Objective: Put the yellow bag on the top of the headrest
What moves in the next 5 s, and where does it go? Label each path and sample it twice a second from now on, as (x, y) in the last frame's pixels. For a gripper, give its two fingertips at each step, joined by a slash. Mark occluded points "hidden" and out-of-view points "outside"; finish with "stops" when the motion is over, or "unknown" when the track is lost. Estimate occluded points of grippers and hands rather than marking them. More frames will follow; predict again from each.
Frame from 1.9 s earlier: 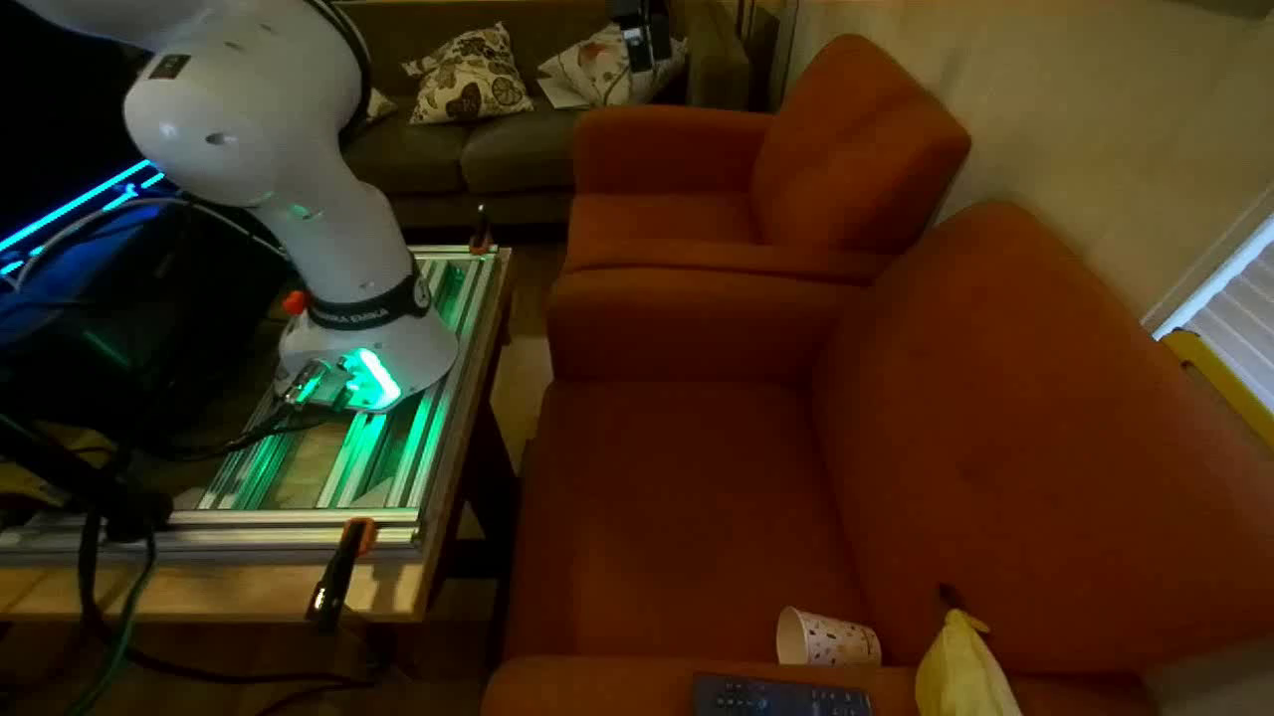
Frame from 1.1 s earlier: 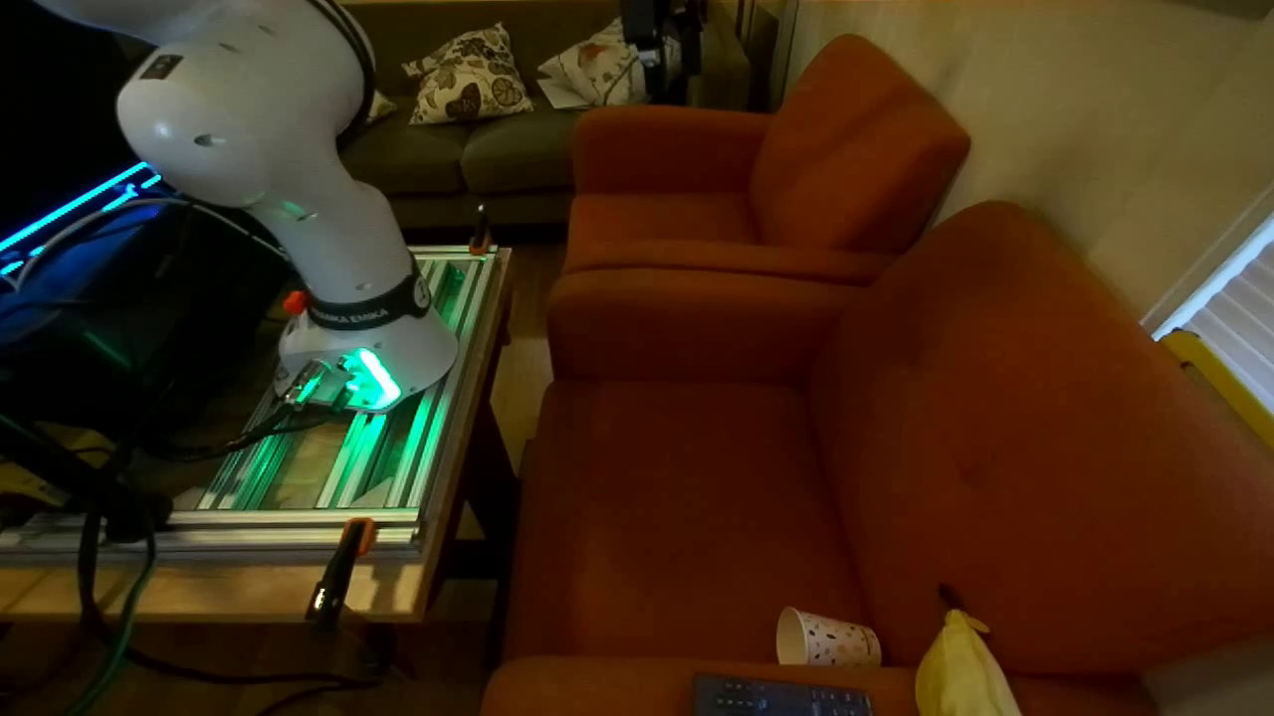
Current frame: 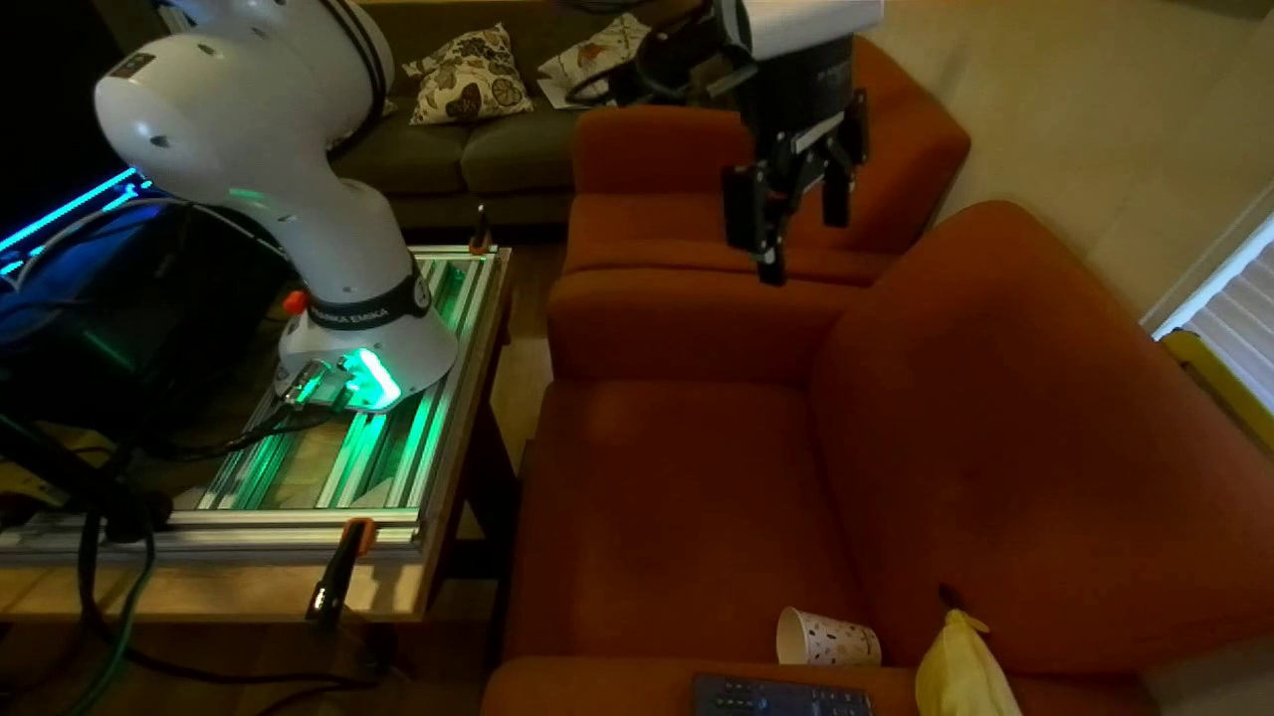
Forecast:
gripper: (779, 281)/(838, 229) (779, 323)/(843, 270) (800, 378)/(878, 327) (878, 503)/(961, 451) (907, 607)/(990, 558) (904, 654)/(997, 618) (913, 695)/(1013, 669) outside/(1003, 714) (904, 713)/(1009, 710) (926, 714)/(997, 712) outside

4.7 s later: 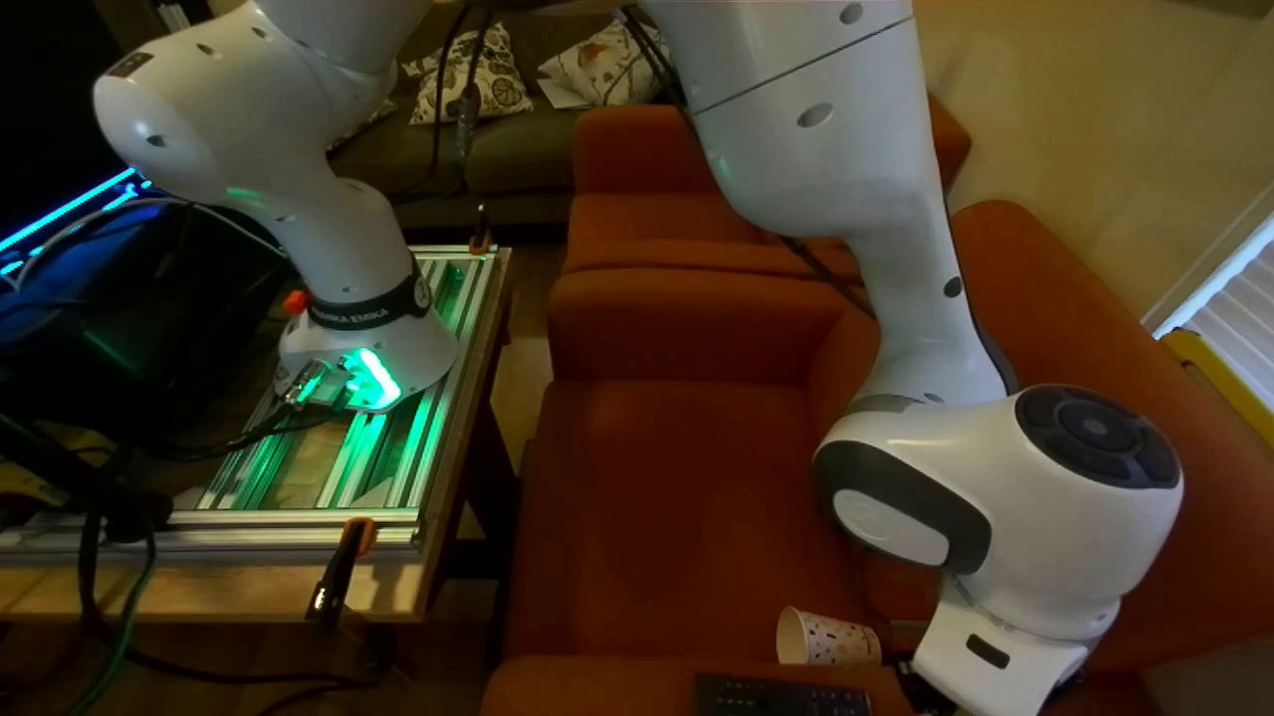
yellow banana-shaped bag: hidden hidden hidden (985, 680) (985, 612) (998, 519) (1017, 425) (1037, 341) (1072, 287) (1121, 266) (1141, 262)
gripper: outside/(989, 714) outside (971, 712)/(975, 712) (981, 666)/(985, 666) (978, 595)/(981, 594) (985, 484)/(988, 483) (1009, 381)/(1011, 380) (1031, 313)/(1033, 312) (1078, 250)/(1081, 248) (1126, 228)/(1129, 226) (1152, 217)/(1155, 215)

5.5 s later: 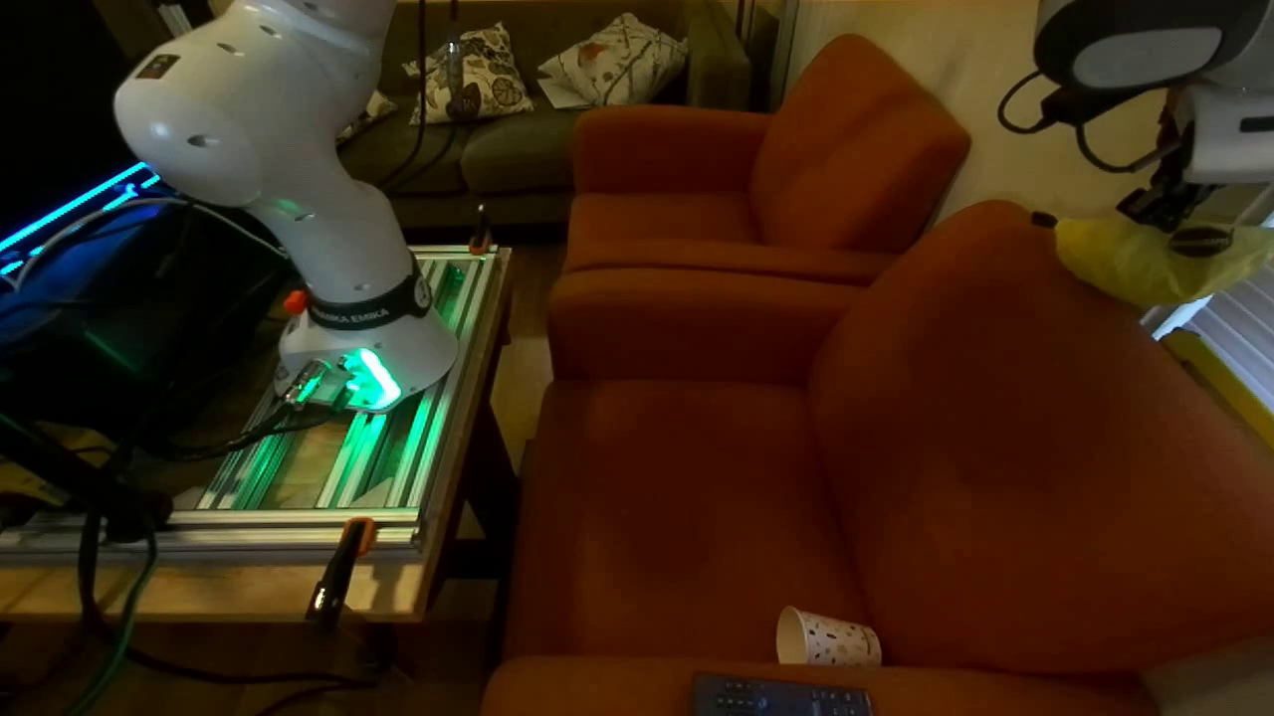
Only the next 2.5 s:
gripper: (1165, 228)/(1168, 226) (1169, 246)/(1200, 227) (1164, 247)/(1245, 196) (1148, 250)/(1236, 191) (1108, 253)/(1167, 194) (1030, 250)/(1049, 190)

